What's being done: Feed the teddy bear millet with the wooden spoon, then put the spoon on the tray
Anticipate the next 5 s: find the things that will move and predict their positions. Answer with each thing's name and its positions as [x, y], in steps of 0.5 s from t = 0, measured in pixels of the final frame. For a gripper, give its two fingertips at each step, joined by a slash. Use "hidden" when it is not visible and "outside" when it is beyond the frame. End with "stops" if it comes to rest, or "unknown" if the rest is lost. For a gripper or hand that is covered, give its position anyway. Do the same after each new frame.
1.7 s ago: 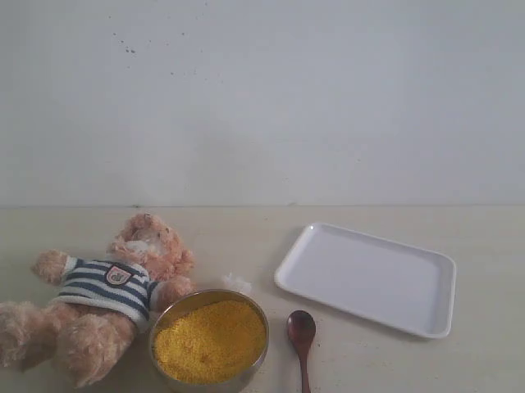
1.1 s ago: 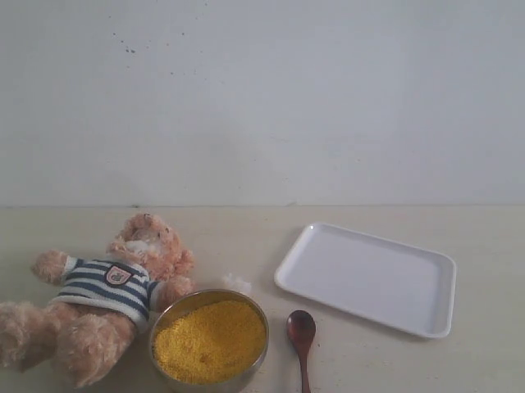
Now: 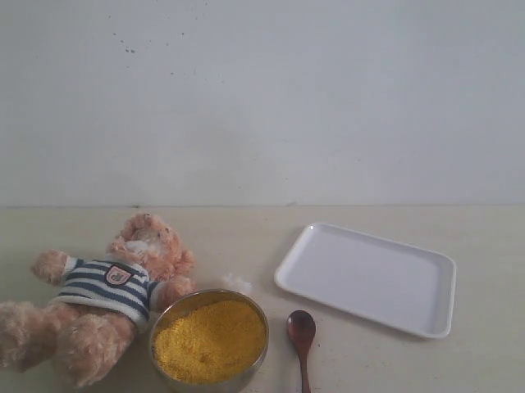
teddy bear in striped shirt: [100, 298] [100, 298] [100, 298] [100, 298] [100, 298] [87, 290] [72, 280] [65, 285] [81, 334] [79, 350] [79, 350]
left gripper: outside outside outside [68, 269]/[54, 287] [97, 278]/[81, 297] [82, 277]/[68, 296] [56, 274]/[45, 293] [34, 290]/[25, 308] [32, 346]/[23, 363] outside outside

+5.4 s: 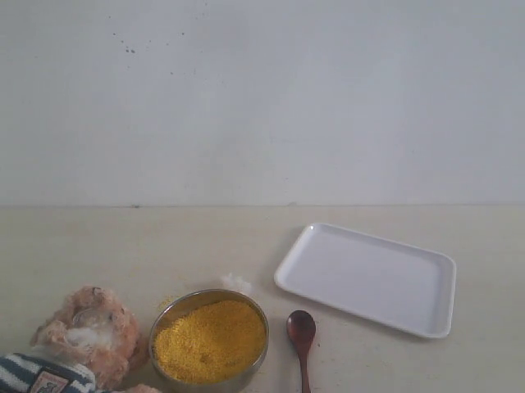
dark wooden spoon: [303, 350] [303, 350] [303, 350] [303, 350] [303, 350] [303, 350] [303, 350] [328, 343] hidden hidden hidden
right gripper: outside outside [361, 388]/[406, 373] [310, 387]/[356, 374] [286, 377]/[335, 369] [286, 373]/[326, 370] [299, 374]/[310, 373] [328, 363]/[339, 360] [369, 329]/[378, 323] [346, 312]/[351, 303] [279, 308]/[281, 298]

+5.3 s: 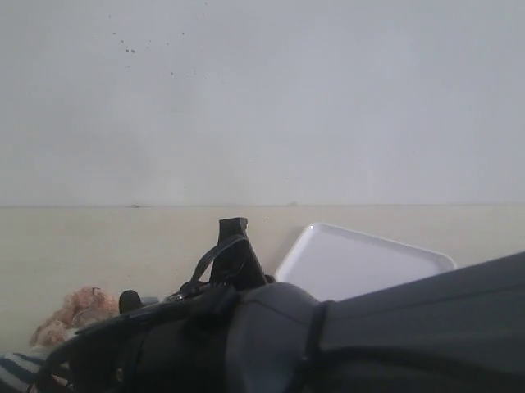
dark wooden spoon: hidden [252, 321] hidden hidden [251, 354] [258, 338] [254, 339] [253, 336] [248, 342] [253, 359] [228, 340]
right gripper: [240, 306]/[239, 296] [266, 324]/[264, 314] [264, 342]/[263, 332] [262, 361]/[264, 350] [266, 366]/[270, 355] [273, 349]/[277, 338] [269, 350]/[273, 339] [268, 349]/[273, 338] [264, 358]/[270, 348] [268, 374]/[275, 364] [249, 356]/[254, 346]

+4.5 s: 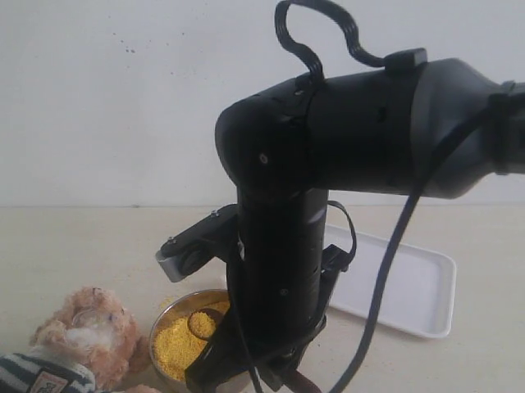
dark wooden spoon: [253, 359] [228, 340] [138, 330] [144, 328] hidden hidden hidden [141, 309] [138, 311] [134, 310] [123, 300]
right gripper: [268, 374]/[275, 364] [249, 356]/[254, 346] [162, 346]/[167, 335] [166, 341]/[170, 331] [163, 334]/[166, 323] [160, 326]/[162, 314] [154, 315]/[155, 304] [152, 317]/[153, 305] [155, 320]/[156, 308] [156, 321]/[158, 309] [155, 311]/[157, 299]

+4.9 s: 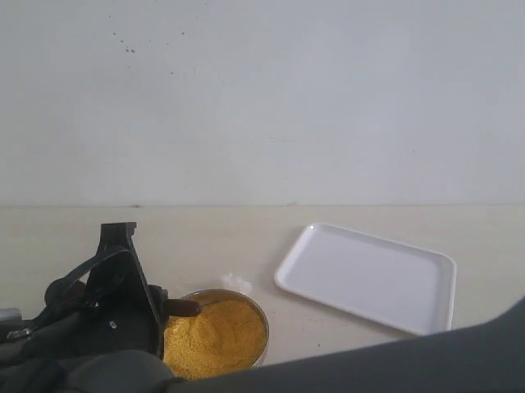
dark wooden spoon: [123, 300] hidden hidden hidden hidden hidden hidden hidden hidden [244, 350] [244, 335]
right gripper: [148, 311]/[149, 300] [184, 309]/[186, 298] [254, 296]/[257, 285] [259, 313]/[261, 302] [257, 323]/[258, 312] [258, 331]/[258, 320] [259, 339]/[259, 328] [259, 346]/[260, 335] [260, 357]/[262, 346] [261, 361]/[264, 350] [261, 345]/[265, 334]

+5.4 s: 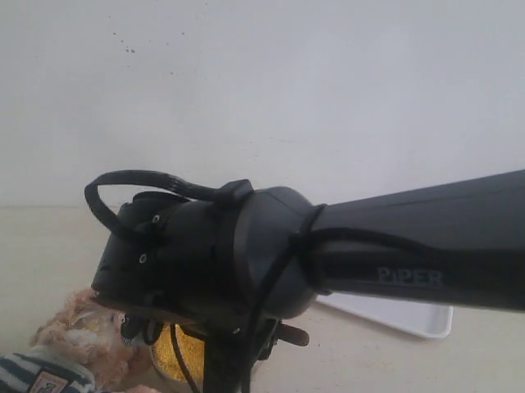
dark wooden spoon: [244, 323] [252, 340] [259, 358] [251, 368] [247, 369] [230, 348] [199, 328] [178, 326] [163, 329] [146, 336] [143, 333]
right gripper: [262, 332]/[265, 322] [269, 352]/[273, 341] [277, 372]/[281, 361] [268, 383]/[274, 373] [264, 385]/[270, 375] [250, 364]/[256, 353] [223, 343]/[228, 333] [203, 341]/[208, 331] [187, 343]/[192, 332] [168, 349]/[172, 338] [164, 346]/[167, 335]

